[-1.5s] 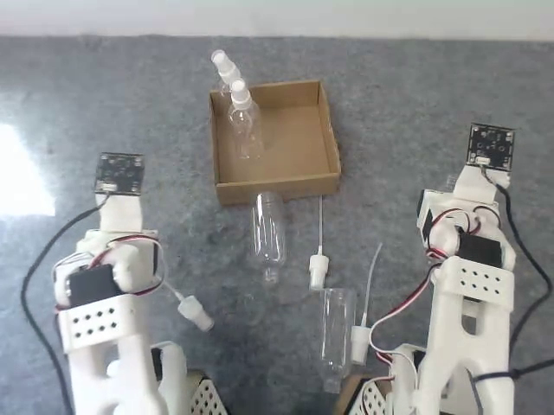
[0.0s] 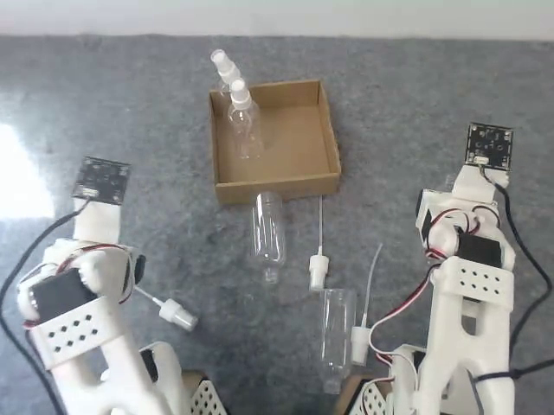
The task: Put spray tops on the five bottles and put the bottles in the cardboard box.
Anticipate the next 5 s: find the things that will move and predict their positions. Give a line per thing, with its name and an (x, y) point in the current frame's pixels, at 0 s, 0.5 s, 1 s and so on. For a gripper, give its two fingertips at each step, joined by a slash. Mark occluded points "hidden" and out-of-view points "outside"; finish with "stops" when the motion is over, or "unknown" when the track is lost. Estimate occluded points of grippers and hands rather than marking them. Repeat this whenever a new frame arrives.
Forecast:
white spray top with tube: (161, 304) (161, 304) (161, 304) (161, 304) (178, 284) (187, 278) (191, 273) (185, 275) (183, 272) (188, 271) (193, 272)
left gripper: (111, 268)/(140, 273) (126, 271)/(145, 287) (142, 274)/(149, 301) (164, 282)/(164, 314) (177, 273)/(182, 301) (183, 268)/(192, 302) (189, 264)/(195, 292) (199, 267)/(200, 289) (201, 267)/(202, 287) (209, 267)/(209, 286) (214, 265)/(214, 284)

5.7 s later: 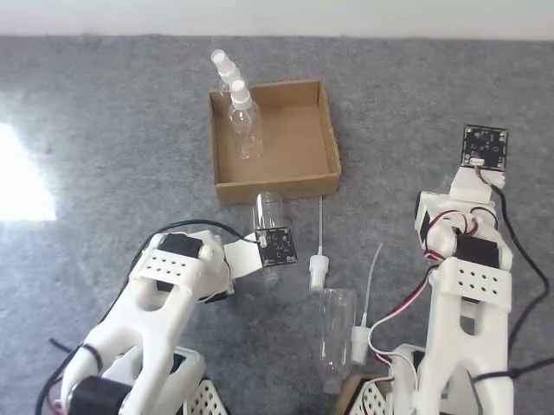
white spray top with tube: (197, 271) hidden hidden hidden hidden hidden hidden hidden hidden (169, 184) (166, 155)
clear plastic bottle: (440, 203) (440, 203) (438, 203) (431, 204) (421, 204) (416, 203) (403, 196) (370, 177) (344, 168) (332, 174) (318, 185)
left gripper: (212, 261)/(216, 278) (213, 265)/(218, 278) (211, 262)/(216, 275) (206, 259)/(212, 271) (199, 251)/(207, 262) (185, 234)/(196, 244) (180, 213)/(192, 221) (176, 201)/(190, 207) (171, 176)/(188, 180) (160, 142)/(183, 141) (142, 115)/(170, 110)
right gripper: (420, 196)/(459, 200) (420, 196)/(459, 200) (418, 196)/(457, 199) (410, 196)/(449, 199) (400, 197)/(439, 198) (395, 196)/(434, 196) (380, 191)/(421, 188) (347, 172)/(387, 165) (321, 162)/(360, 151) (307, 168)/(345, 154) (293, 179)/(329, 164)

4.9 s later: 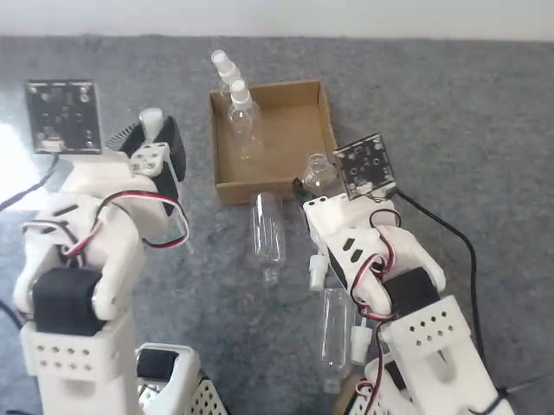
white spray top with tube: (164, 160) (170, 135) (162, 146) (154, 158) (162, 165) (178, 168) (195, 170) (204, 173) (209, 177) (220, 187) (232, 193)
clear plastic bottle: (321, 184) (306, 190) (289, 204) (271, 219) (261, 227) (256, 231) (250, 235) (250, 235) (252, 232) (254, 232) (257, 230)
left gripper: (142, 120)/(171, 117) (140, 93)/(170, 85) (127, 111)/(159, 99) (115, 131)/(149, 115) (123, 140)/(158, 125) (145, 142)/(179, 130) (168, 144)/(200, 135) (179, 146)/(210, 139) (185, 151)/(215, 145) (198, 162)/(226, 158) (213, 169)/(240, 166)
right gripper: (296, 178)/(332, 163) (280, 185)/(316, 168) (263, 201)/(297, 178) (245, 219)/(276, 190) (235, 229)/(263, 197) (230, 233)/(257, 201) (225, 238)/(250, 205) (224, 239)/(249, 205) (227, 236)/(252, 203) stops

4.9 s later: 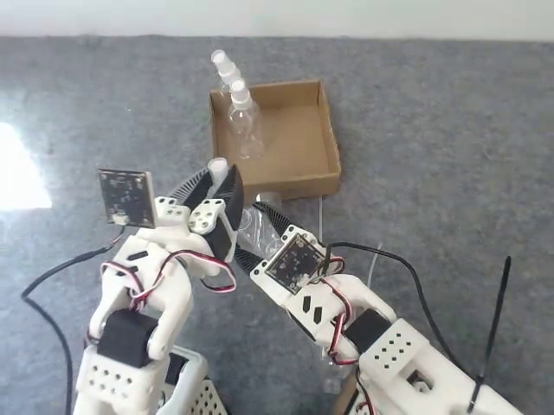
white spray top with tube: (229, 191) (248, 203) (249, 203) (250, 203) (251, 204) (254, 202) (258, 200) (258, 198) (258, 198) (257, 203) (254, 210)
clear plastic bottle: (255, 231) (265, 227) (264, 227) (264, 227) (265, 227) (269, 224) (273, 222) (272, 222) (272, 222) (271, 227) (267, 233)
left gripper: (209, 169)/(235, 164) (231, 170)/(263, 173) (201, 159)/(240, 160) (190, 155)/(231, 156) (192, 159)/(233, 161) (193, 164)/(233, 166) (188, 167)/(227, 168) (174, 169)/(213, 167) (166, 170)/(205, 167) (184, 170)/(223, 169) (199, 173)/(237, 177)
right gripper: (229, 235)/(254, 202) (237, 226)/(264, 195) (236, 225)/(263, 195) (235, 225)/(263, 195) (236, 225)/(264, 195) (241, 221)/(269, 193) (245, 218)/(274, 191) (244, 217)/(274, 191) (242, 217)/(273, 190) (237, 220)/(269, 190) (232, 230)/(263, 196)

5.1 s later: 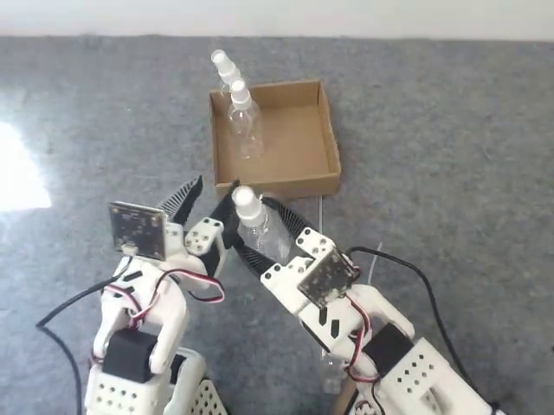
white spray top with tube: (253, 212) (264, 231) (261, 231) (266, 227) (266, 223) (265, 206) (257, 167) (250, 127) (247, 110) (246, 111) (246, 122)
clear plastic bottle: (266, 234) (264, 236) (260, 237) (264, 232) (264, 229) (262, 215) (258, 180) (253, 147) (251, 134) (250, 135) (251, 145)
left gripper: (202, 175)/(239, 179) (210, 178)/(248, 185) (183, 174)/(220, 176) (142, 178)/(179, 172) (122, 183)/(158, 174) (108, 182)/(142, 170) stops
right gripper: (231, 233)/(261, 198) (231, 236)/(260, 202) (230, 234)/(259, 203) (236, 228)/(264, 198) (236, 226)/(265, 195) (232, 211)/(264, 179) (225, 174)/(260, 143) (222, 139)/(258, 113) (221, 126)/(257, 105) (221, 126)/(257, 108) (222, 135)/(258, 118)

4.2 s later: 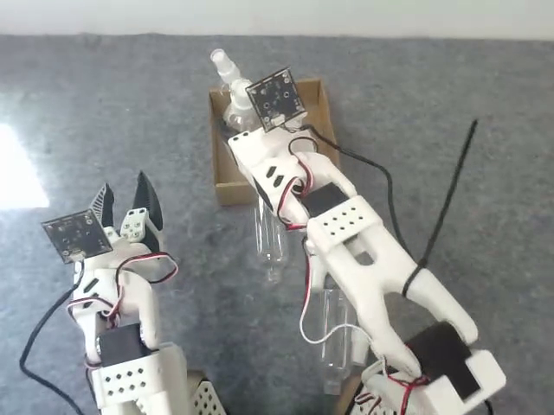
white spray top with tube: (246, 104) (246, 115) (246, 127) (246, 136) (249, 135) stops
clear plastic bottle: (250, 129) (250, 139) (251, 149) (251, 157) stops
right gripper: (221, 120)/(256, 102) (222, 129)/(257, 112) (223, 139)/(258, 122) (223, 146)/(259, 130) (228, 144)/(268, 127) (226, 145)/(270, 127) (224, 147)/(268, 128) (229, 149)/(273, 130) (237, 152)/(281, 133) (245, 154)/(290, 135) (249, 170)/(293, 151)

